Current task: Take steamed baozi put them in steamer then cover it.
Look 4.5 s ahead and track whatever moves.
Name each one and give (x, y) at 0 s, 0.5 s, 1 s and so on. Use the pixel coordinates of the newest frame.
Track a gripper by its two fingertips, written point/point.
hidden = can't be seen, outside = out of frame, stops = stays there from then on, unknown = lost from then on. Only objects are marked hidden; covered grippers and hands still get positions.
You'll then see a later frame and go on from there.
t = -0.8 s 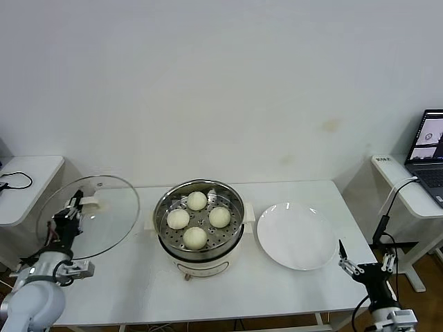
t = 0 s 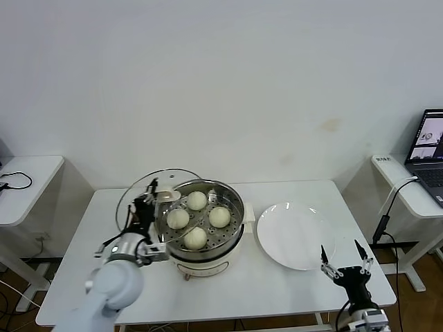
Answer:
glass steamer lid with white handle: (162, 206) (191, 211) (199, 214) stops
robot's left gripper: (153, 182)/(154, 184) (186, 183)/(187, 185) (196, 187)/(197, 188) (196, 189)/(196, 190) (196, 191)/(197, 192) (197, 190)/(197, 192) (195, 186)/(196, 196) (183, 192)/(191, 212) (137, 211)/(168, 225) (101, 259)/(137, 259)
robot's right gripper: (357, 240)/(325, 244) (348, 244)/(318, 249) (344, 246)/(314, 251) (344, 247)/(313, 252) (342, 247)/(312, 253) (340, 248)/(310, 254) (338, 248)/(309, 254) (340, 251)/(310, 257) (334, 255)/(305, 262) (321, 264)/(292, 273)

